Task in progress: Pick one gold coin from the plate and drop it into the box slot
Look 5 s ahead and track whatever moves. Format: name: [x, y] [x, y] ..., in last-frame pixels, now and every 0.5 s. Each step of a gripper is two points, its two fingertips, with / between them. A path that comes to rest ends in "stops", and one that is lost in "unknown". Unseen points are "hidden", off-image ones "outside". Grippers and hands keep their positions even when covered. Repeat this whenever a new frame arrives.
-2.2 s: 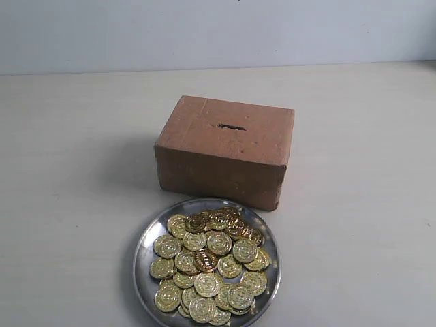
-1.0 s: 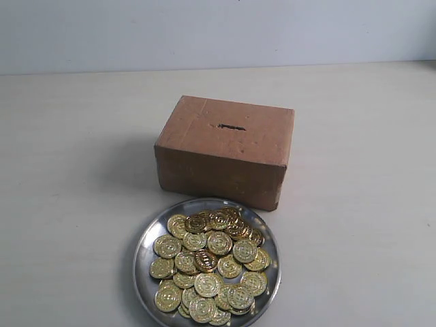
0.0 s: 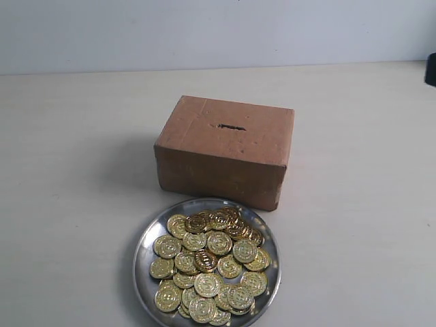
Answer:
robot's left gripper: outside [12, 210]/[13, 210] [93, 245]/[93, 245] [108, 236]/[108, 237] [106, 223]/[106, 223] [100, 225]/[100, 226] [112, 243]/[112, 244] [168, 226]/[168, 226] [240, 235]/[223, 243] [237, 257]/[197, 271] [219, 249]/[184, 261]
robot's right gripper: outside [381, 119]/[381, 119] [375, 126]/[376, 126] [298, 189]/[299, 189] [204, 214]/[233, 195] [192, 216]/[213, 199] [246, 139]/[247, 138] [404, 115]/[405, 115] outside outside outside

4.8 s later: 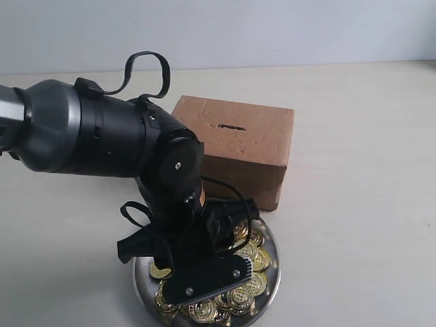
robot's left gripper: [224, 253]/[187, 266] [223, 242]/[191, 254] [220, 249]/[189, 260] [211, 255]/[192, 261] [210, 255]/[191, 262] [203, 264]/[184, 270] [189, 256]/[169, 263] [203, 244]/[184, 251] [209, 246]/[175, 257] [208, 250]/[180, 260] [212, 251]/[178, 262]

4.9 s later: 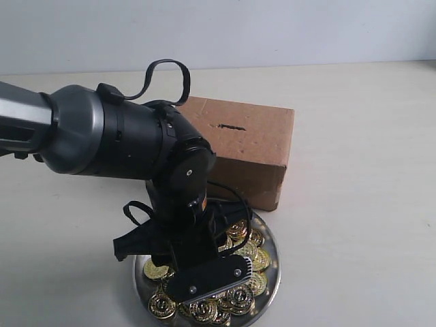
robot's left gripper: [212, 251]/[178, 262] [210, 253]/[175, 264] [203, 258]/[168, 269] [204, 255]/[168, 265] [213, 245]/[179, 255] [206, 253]/[171, 263] [203, 256]/[169, 266] [203, 257]/[169, 266] [212, 251]/[178, 261] stops

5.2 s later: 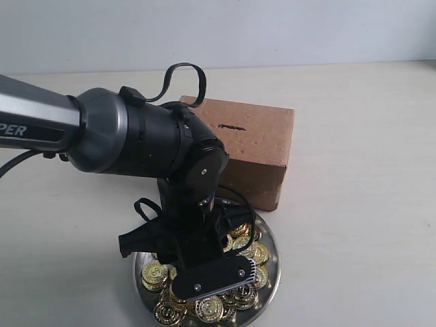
gold coin: hidden hidden hidden [246, 111] [248, 65] [246, 67] [240, 85] [235, 103] [225, 124] [214, 146] [211, 133]
robot's left gripper: [210, 255]/[180, 263] [210, 255]/[180, 263] [225, 224]/[196, 236] [249, 73]/[254, 104] [238, 60]/[254, 84] [240, 73]/[265, 79] [228, 92]/[253, 92] [222, 110]/[240, 128] [242, 104]/[231, 135] [227, 125]/[211, 158] [211, 112]/[197, 147]
robot's right gripper: outside outside outside outside outside outside outside outside [370, 140]/[374, 140] [247, 149]/[278, 153] [291, 103]/[322, 115]

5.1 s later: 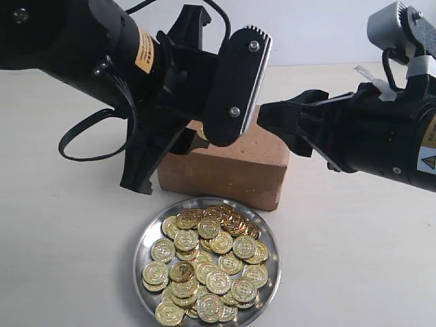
gold coin: [210, 130] [228, 125] [242, 112] hidden [257, 111] [261, 106] [250, 112] [239, 119] [234, 122] [230, 126] hidden
robot's left gripper: [215, 109]/[203, 145] [233, 105]/[224, 143] [243, 89]/[237, 129] [255, 89]/[249, 131] [258, 87]/[251, 130] [190, 57]/[176, 123] outside/[88, 50] outside/[85, 47] stops
robot's right gripper: [294, 98]/[324, 111] [291, 88]/[320, 104] [277, 84]/[305, 99] [278, 83]/[301, 96] [286, 82]/[286, 83] [286, 86]/[287, 85] [268, 111]/[268, 111] [264, 107]/[264, 107] [264, 107]/[264, 106] [261, 113]/[262, 113] [256, 113]/[266, 102]

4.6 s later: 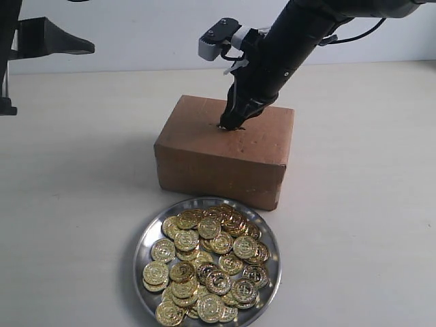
robot's left gripper: outside/[84, 46] outside/[84, 46] [29, 66]/[29, 67] [77, 177]/[77, 177] [93, 249]/[94, 249] [92, 251]/[92, 251] [92, 251]/[92, 251] [4, 169]/[4, 170] outside stops
robot's right gripper: [261, 113]/[262, 113] [256, 99]/[267, 88] outside outside outside [432, 207]/[432, 207] [411, 223]/[411, 223] [431, 211]/[431, 211] outside outside outside

